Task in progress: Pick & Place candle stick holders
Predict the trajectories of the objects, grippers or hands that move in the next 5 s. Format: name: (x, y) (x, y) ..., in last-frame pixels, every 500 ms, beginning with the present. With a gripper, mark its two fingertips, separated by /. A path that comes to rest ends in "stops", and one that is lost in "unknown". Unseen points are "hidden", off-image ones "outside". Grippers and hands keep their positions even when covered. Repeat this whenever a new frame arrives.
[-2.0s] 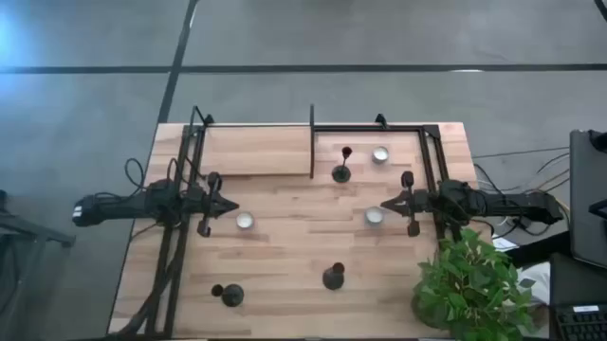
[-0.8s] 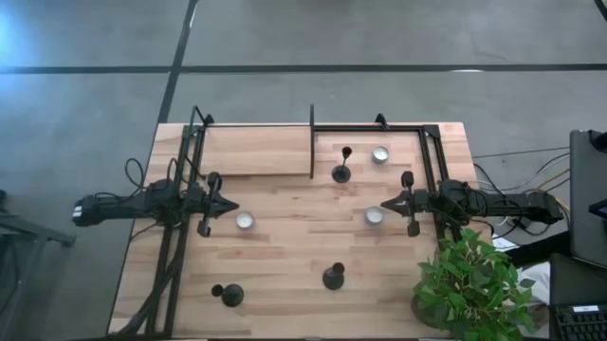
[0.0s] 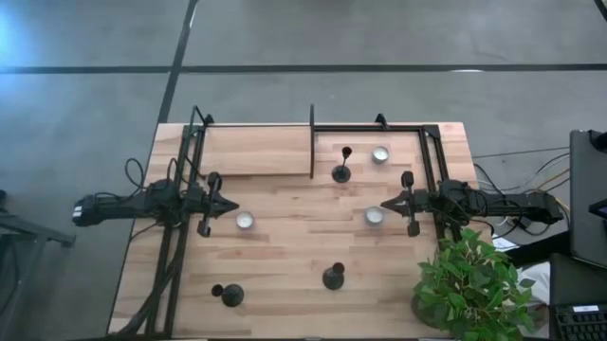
robot's right gripper: (380, 205)/(380, 205) (380, 205)/(380, 205) (380, 205)/(380, 205) (380, 205)/(380, 205) (380, 205)/(380, 205) (380, 204)/(380, 204) (384, 200)/(384, 200) (424, 144)/(424, 144) (370, 160)/(370, 160) (351, 173)/(355, 168) (346, 172)/(354, 166)

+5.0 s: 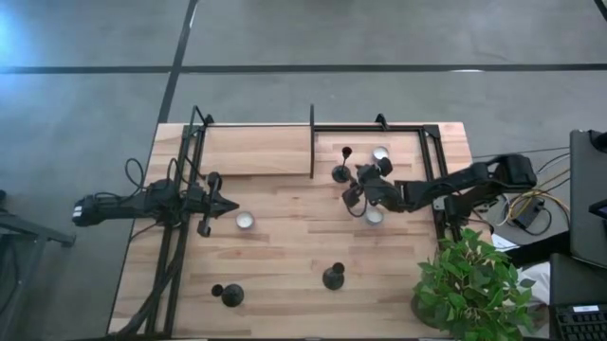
black candlestick holder: (342, 166) (342, 166) (342, 166) (342, 165) (364, 151) (366, 149) (335, 171) (297, 189) (286, 184) (286, 187) (280, 188)
robot's left gripper: (239, 205)/(239, 205) (239, 205)/(239, 206) (240, 204)/(239, 205) (239, 203)/(239, 203) (239, 202)/(239, 203) (217, 183)/(217, 183) (222, 179)/(222, 180) (247, 179)/(247, 180) (260, 181)/(260, 181) (265, 181)/(265, 186) (270, 181)/(270, 191)
robot's right gripper: (346, 172)/(354, 166) (342, 166)/(348, 161) (342, 159)/(345, 157) (342, 159)/(342, 159) (368, 144)/(368, 144) (375, 140)/(375, 140) (337, 165)/(337, 165) (297, 181)/(297, 181) (288, 176)/(288, 176) (287, 180)/(287, 180) (279, 180)/(279, 180)

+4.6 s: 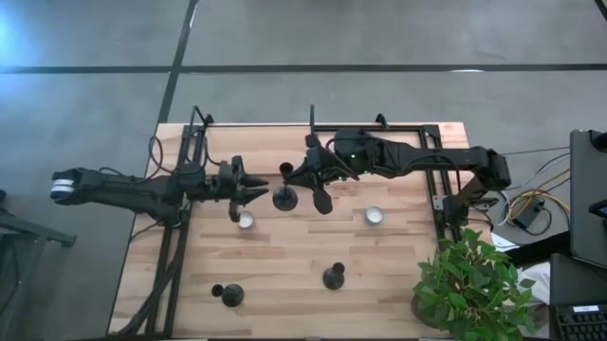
black candlestick holder: (285, 188) (279, 188) (272, 188) (268, 189) (268, 188) (266, 182) (261, 168) (266, 151) (270, 134) (275, 117) (278, 121)
robot's left gripper: (266, 178)/(266, 186) (271, 181)/(271, 192) (272, 182)/(272, 192) (272, 184)/(272, 191) (272, 189)/(272, 190) (271, 188)/(271, 189) (262, 165)/(262, 167) (256, 139)/(256, 140) (269, 132)/(269, 133) (278, 120)/(278, 121) (282, 123)/(283, 124)
robot's right gripper: (286, 180)/(286, 180) (277, 179)/(277, 179) (271, 182)/(271, 182) (268, 181)/(268, 181) (269, 181)/(269, 181) (277, 179)/(278, 171) (318, 171)/(323, 156) (349, 161)/(356, 151) (351, 172)/(358, 163) (353, 170)/(360, 161) (355, 166)/(362, 157)

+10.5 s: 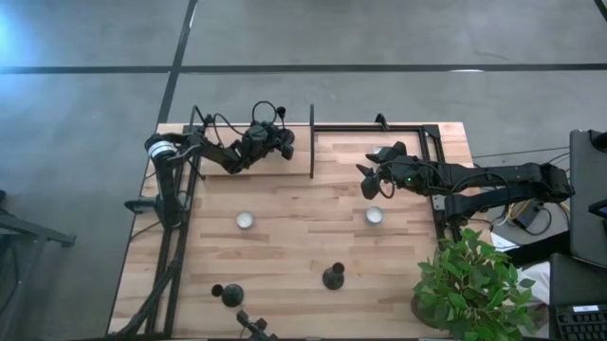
black candlestick holder: (334, 277) (334, 277) (334, 277) (334, 277) (334, 277) (334, 277) (334, 277) (334, 277) (334, 277) (333, 270) (324, 231)
robot's left gripper: (288, 129)/(290, 130) (287, 129)/(291, 131) (283, 127)/(290, 131) (275, 130)/(281, 136) (263, 137)/(267, 145) (251, 153)/(251, 163) stops
robot's right gripper: (357, 165)/(365, 156) (357, 165)/(365, 156) (357, 165)/(365, 156) (357, 165)/(365, 156) (354, 160)/(361, 152) (364, 205)/(363, 192) (354, 251)/(353, 242) (345, 266)/(344, 252) (335, 281)/(333, 268) (332, 274)/(332, 273) (322, 220)/(322, 220)

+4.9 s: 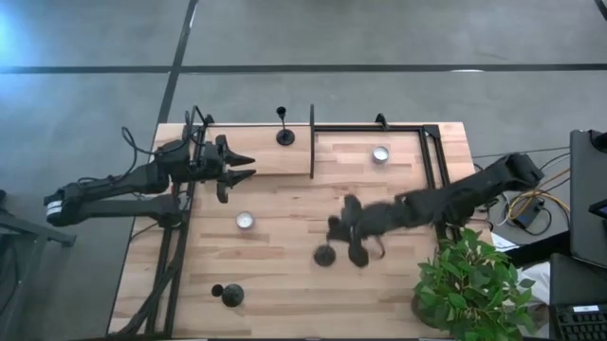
black candlestick holder: (327, 242) (307, 195) (283, 182) (277, 173) (277, 174) (279, 176) (280, 178) (281, 177) (276, 168) (264, 146) (251, 129)
robot's left gripper: (251, 156)/(252, 166) (267, 166)/(267, 176) (277, 168)/(276, 178) (277, 168)/(276, 178) (277, 163)/(276, 173) (280, 165)/(279, 171) (283, 168)/(283, 173) (283, 169)/(283, 170) (282, 167)/(282, 168) (256, 126)/(257, 127) (248, 121)/(249, 122)
robot's right gripper: (326, 235)/(326, 235) (308, 189)/(308, 189) (281, 178)/(281, 178) (277, 167)/(277, 167) (277, 168)/(277, 168) (280, 172)/(280, 172) (280, 173)/(280, 172) (281, 173)/(281, 173) (290, 176)/(290, 168) (333, 158)/(337, 147) (347, 144)/(351, 138)

